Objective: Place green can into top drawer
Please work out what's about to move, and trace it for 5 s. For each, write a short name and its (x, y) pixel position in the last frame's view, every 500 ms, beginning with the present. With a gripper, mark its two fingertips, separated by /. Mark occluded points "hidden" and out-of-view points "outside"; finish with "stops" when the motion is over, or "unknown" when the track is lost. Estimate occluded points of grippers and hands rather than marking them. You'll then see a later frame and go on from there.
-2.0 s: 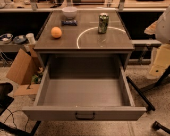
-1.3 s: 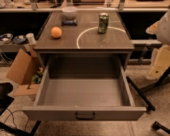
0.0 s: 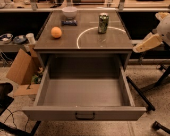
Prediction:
robot gripper with yellow fingers: (134, 49)/(156, 15) (129, 42)/(155, 10) (127, 40)/(154, 8) (116, 36)/(142, 12) (97, 30)/(120, 17) (93, 28)/(115, 18) (89, 27)/(110, 20) (93, 27)/(113, 19) (94, 26)/(114, 19) (93, 23)/(111, 15) (96, 20)/(108, 14)

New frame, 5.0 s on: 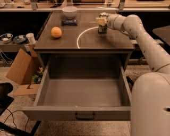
green can: (103, 23) (102, 22) (102, 20) (102, 19) (103, 17) (107, 24) (109, 33) (108, 38) (106, 42) (95, 54) (87, 63)
robot gripper with yellow fingers: (96, 20)/(108, 14) (96, 19)/(107, 14) (95, 18)/(107, 12) (95, 16)/(108, 9) (95, 15)/(109, 6) (99, 23)/(113, 12) (101, 32)/(115, 22) (101, 37)/(112, 26) (99, 40)/(111, 31) (88, 52)/(99, 43) (81, 61)/(90, 53)

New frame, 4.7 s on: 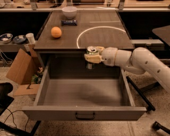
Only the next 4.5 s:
green can: (91, 58) (85, 65) (78, 73) (77, 77) stops
robot gripper with yellow fingers: (85, 56)/(95, 47) (78, 64)/(88, 56) (72, 72)/(81, 64) (71, 77)/(80, 68) (70, 77)/(79, 68) (70, 77)/(79, 68) (70, 77)/(79, 69) (68, 81)/(80, 61) (71, 82)/(82, 58) (73, 82)/(83, 57)

